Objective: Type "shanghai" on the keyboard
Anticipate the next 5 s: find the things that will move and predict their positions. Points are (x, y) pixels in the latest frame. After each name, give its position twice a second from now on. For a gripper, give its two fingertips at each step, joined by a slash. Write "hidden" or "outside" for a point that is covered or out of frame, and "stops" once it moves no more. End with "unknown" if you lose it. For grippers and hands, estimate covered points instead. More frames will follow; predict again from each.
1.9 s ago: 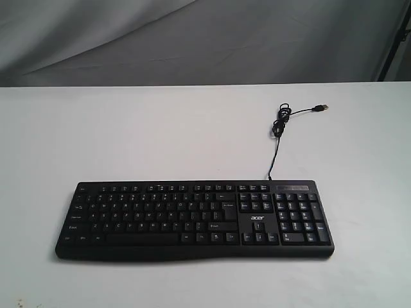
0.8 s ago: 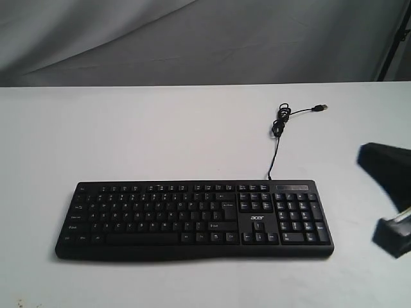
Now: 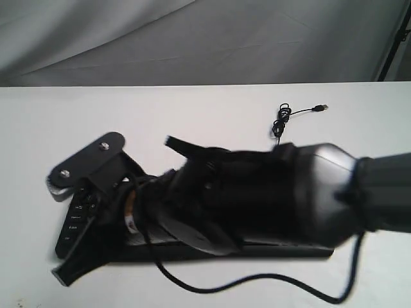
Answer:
robot's right gripper: (101, 230)/(101, 230) (88, 211)/(88, 211) (94, 205)/(94, 205) (96, 206)/(96, 206) (96, 209)/(96, 209) (97, 213)/(97, 213) (98, 203)/(98, 203) (140, 206)/(140, 206) (142, 212)/(142, 212) stops

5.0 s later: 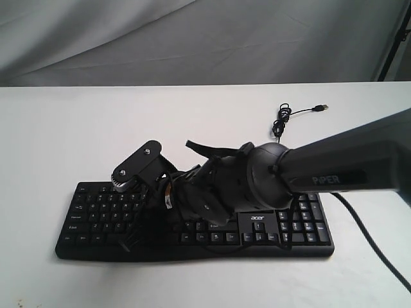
robot's right gripper: (146, 211)/(146, 211) (146, 211)/(146, 211) (148, 211)/(148, 211) (88, 200)/(88, 200) (86, 208)/(86, 208) (88, 214)/(88, 214) (92, 212)/(92, 212) (145, 214)/(145, 214) (147, 220)/(147, 220) (148, 223)/(148, 223) (127, 211)/(127, 211)

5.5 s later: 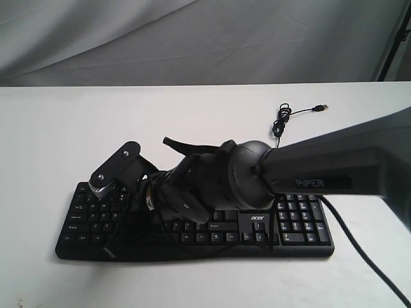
robot's right gripper: (132, 214)/(132, 214) (134, 216)/(134, 216) (134, 214)/(134, 214) (139, 209)/(139, 209) (144, 208)/(144, 208) (145, 210)/(145, 210) (145, 213)/(145, 213) (97, 201)/(97, 201) (89, 211)/(89, 211) (87, 212)/(87, 212) (87, 207)/(87, 207)

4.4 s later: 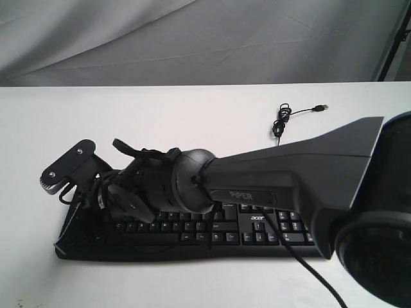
robot's right gripper: (87, 211)/(87, 211) (87, 211)/(87, 211) (155, 200)/(155, 200) (168, 199)/(168, 199) (167, 203)/(167, 203) (168, 204)/(168, 204) (159, 173)/(159, 173) (220, 234)/(220, 234) (359, 221)/(359, 221) outside outside

